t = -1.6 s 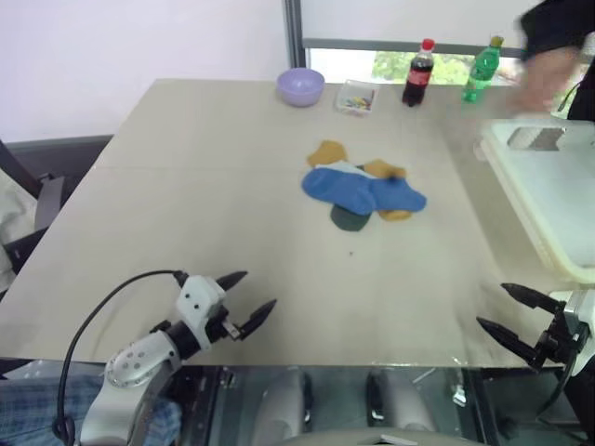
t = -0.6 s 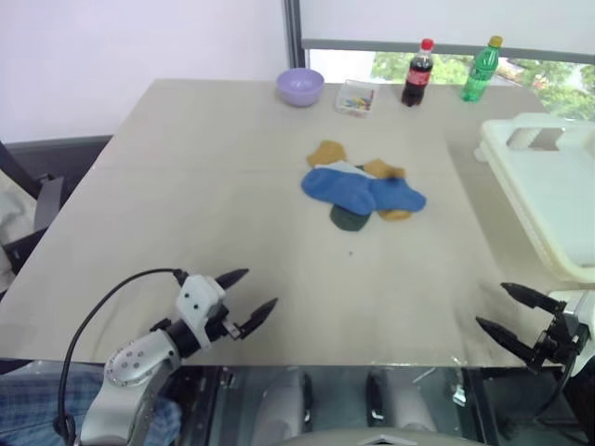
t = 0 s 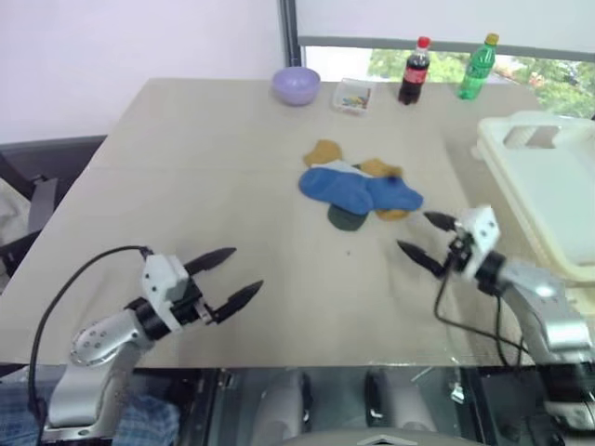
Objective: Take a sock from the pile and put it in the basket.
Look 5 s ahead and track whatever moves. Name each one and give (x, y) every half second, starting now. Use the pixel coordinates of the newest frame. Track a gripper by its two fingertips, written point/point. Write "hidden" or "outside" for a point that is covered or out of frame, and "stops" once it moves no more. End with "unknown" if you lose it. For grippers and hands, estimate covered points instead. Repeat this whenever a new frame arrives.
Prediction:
blue sock: (337, 190) (333, 195) (329, 200) (328, 238) (342, 289) (358, 296) stops
blue sock: (377, 192) (375, 192) (374, 192) (374, 192) (374, 192) (374, 192) (374, 192) (373, 192) (372, 194) (386, 209) (401, 224)
left gripper: (236, 248)/(263, 281) (227, 248)/(253, 281) (218, 247)/(244, 282) (215, 246)/(239, 282) (221, 244)/(246, 279) (228, 242)/(251, 278) (234, 241)/(256, 276) (236, 242)/(258, 277) (246, 241)/(267, 276) (278, 224)/(298, 256) (309, 207)/(330, 236)
right gripper: (423, 213)/(397, 242) (394, 216)/(377, 235) (364, 219)/(357, 228) (355, 255)/(353, 259) (402, 294)/(395, 308) (430, 259)/(416, 278) (421, 202)/(408, 204) (411, 198)/(408, 201) (408, 195)/(405, 199) (425, 218)/(422, 222) (441, 242)/(439, 245)

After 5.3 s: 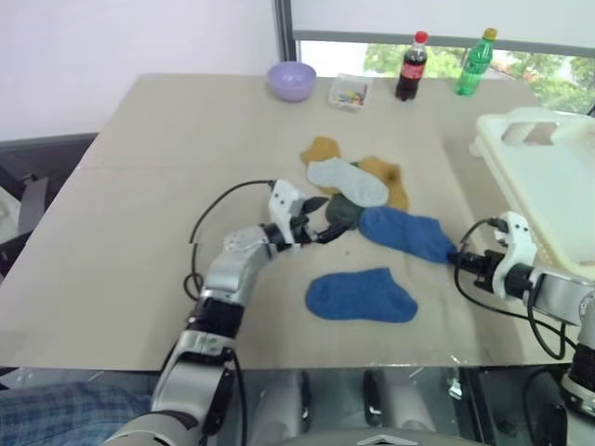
blue sock: (407, 233) (420, 248) (424, 252) (426, 252) (426, 249) (426, 247) (422, 252) (421, 256) (419, 256) stops
left gripper: (329, 199)/(352, 224) (364, 230)/(385, 254) (376, 240)/(382, 248) (386, 246)/(391, 256) (387, 247)/(390, 254) (385, 243)/(387, 246) (383, 237)/(385, 241) (383, 227)/(386, 242) (380, 233)/(386, 249) (382, 244)/(388, 252) (386, 242)/(388, 247)
right gripper: (451, 256)/(449, 259) (467, 267)/(465, 271) (469, 269)/(467, 273) (468, 269)/(466, 273) (467, 268)/(465, 272) (466, 268)/(464, 271) (458, 276)/(456, 279) (454, 280)/(452, 283) stops

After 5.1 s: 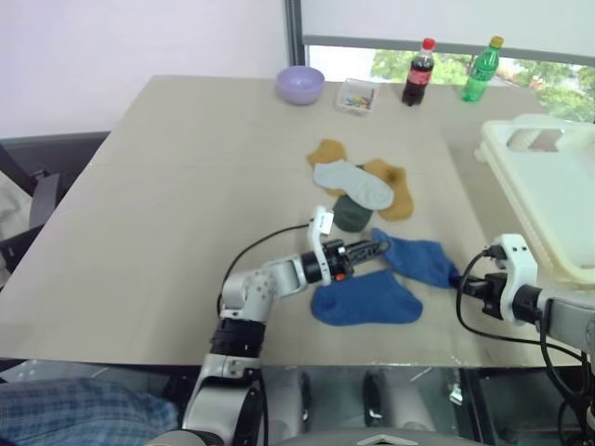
blue sock: (366, 301) (366, 301) (366, 301) (359, 302) (347, 303) (345, 305) (344, 308) (344, 308) (351, 305) stops
blue sock: (416, 258) (412, 258) (385, 271) (364, 283) (346, 292) (337, 291) (327, 291) (322, 292) (351, 286) stops
left gripper: (387, 242)/(389, 246) (370, 243)/(372, 248) (351, 261)/(353, 265) (323, 282)/(326, 285) (289, 307)/(292, 310) (284, 304)/(286, 308) (278, 302)/(281, 306) (256, 307)/(258, 310) (325, 282)/(341, 297) (323, 278)/(333, 289) (318, 288)/(329, 295)
right gripper: (452, 279)/(450, 282) (450, 278)/(448, 282) (425, 273)/(423, 276) (413, 283)/(411, 286) (406, 291)/(404, 295) (390, 284)/(388, 288) (374, 278)/(372, 282) (380, 284)/(378, 288) (384, 282)/(382, 286) stops

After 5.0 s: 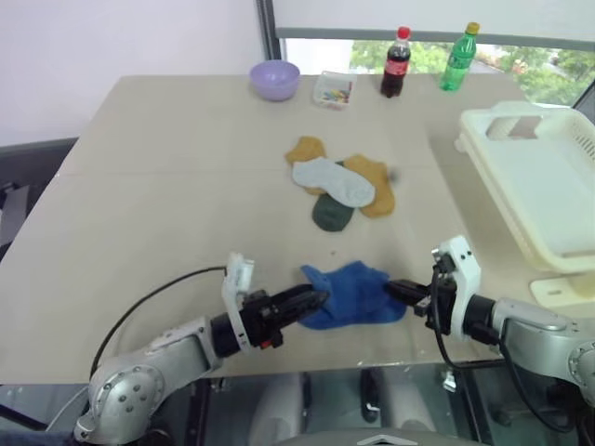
blue sock: (351, 305) (351, 305) (351, 305) (349, 305) (346, 305) (348, 304) (348, 304) (339, 299) (330, 296) (340, 300) (341, 306)
blue sock: (349, 287) (338, 289) (337, 291) (336, 294) (335, 301) (347, 297) (347, 299) (337, 295) (327, 295) (348, 266) (339, 286)
left gripper: (318, 288)/(329, 295) (294, 298)/(301, 304) (292, 293)/(298, 298) (288, 295)/(292, 300) (284, 295)/(287, 300) (301, 293)/(304, 297) (295, 303)/(297, 308) (280, 300)/(283, 304) (263, 305)/(266, 309) (324, 233)/(327, 240) (307, 263)/(311, 270)
right gripper: (386, 283)/(384, 287) (383, 285)/(381, 289) (383, 284)/(381, 288) (384, 287)/(382, 291) (385, 300)/(383, 305) (397, 295)/(395, 299) (400, 291)/(398, 295) (397, 290)/(396, 294) (393, 290)/(391, 294) (387, 290)/(385, 293) (384, 293)/(382, 297)

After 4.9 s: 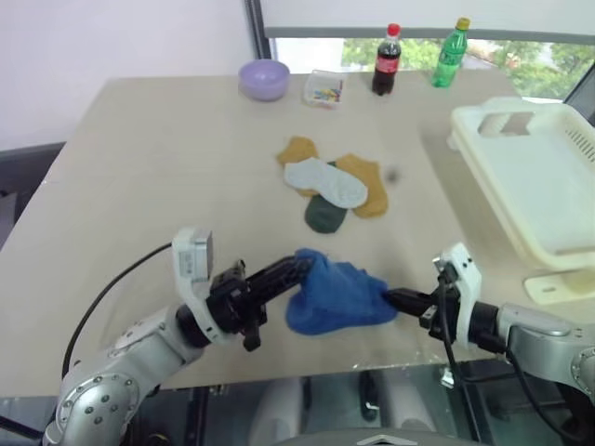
blue sock: (339, 285) (339, 290) (339, 299) (338, 297) (338, 287) (346, 286) (348, 287) (347, 287) (345, 289) stops
left gripper: (308, 260)/(311, 267) (305, 276)/(308, 282) (298, 301)/(300, 306) (291, 299)/(294, 304) (300, 269)/(303, 273) (318, 265)/(321, 270) (318, 267)/(321, 271) (312, 267)/(315, 272) (313, 279)/(316, 283) (307, 292)/(310, 297) (303, 292)/(306, 296)
right gripper: (384, 293)/(382, 296) (385, 295)/(383, 298) (386, 295)/(384, 299) (388, 293)/(386, 297) (387, 293)/(385, 297) (390, 295)/(388, 298) (395, 295)/(390, 301) (404, 290)/(383, 311) (400, 276)/(375, 298) (386, 292)/(379, 299) (382, 292)/(379, 295)

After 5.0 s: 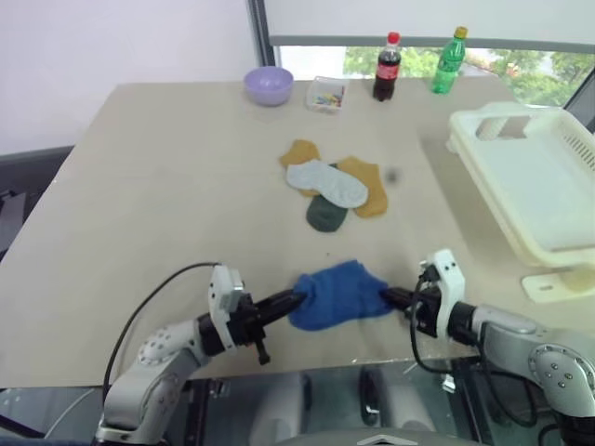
blue sock: (340, 299) (353, 275) (355, 270) (355, 270) (356, 272) (357, 275) (357, 277) (355, 277) (355, 277) (347, 275) (334, 263)
blue sock: (341, 291) (354, 271) (356, 267) (356, 267) (357, 269) (358, 272) (358, 274) (356, 274) (356, 274) (348, 272) (334, 261)
left gripper: (303, 292)/(306, 296) (315, 270)/(318, 275) (319, 265)/(322, 270) (321, 265)/(323, 269) (321, 268)/(324, 272) (319, 274)/(321, 278) (319, 281)/(322, 285) (318, 282)/(321, 286) (316, 285)/(319, 290) (280, 239)/(298, 249) (275, 236)/(297, 245)
right gripper: (382, 292)/(379, 295) (395, 275)/(389, 278) (401, 262)/(389, 268) (398, 259)/(392, 264) (398, 266)/(394, 270) (411, 266)/(399, 272) (396, 232)/(380, 250) (372, 246)/(361, 269) (364, 256)/(359, 281) (361, 255)/(355, 280) (349, 245)/(343, 269)

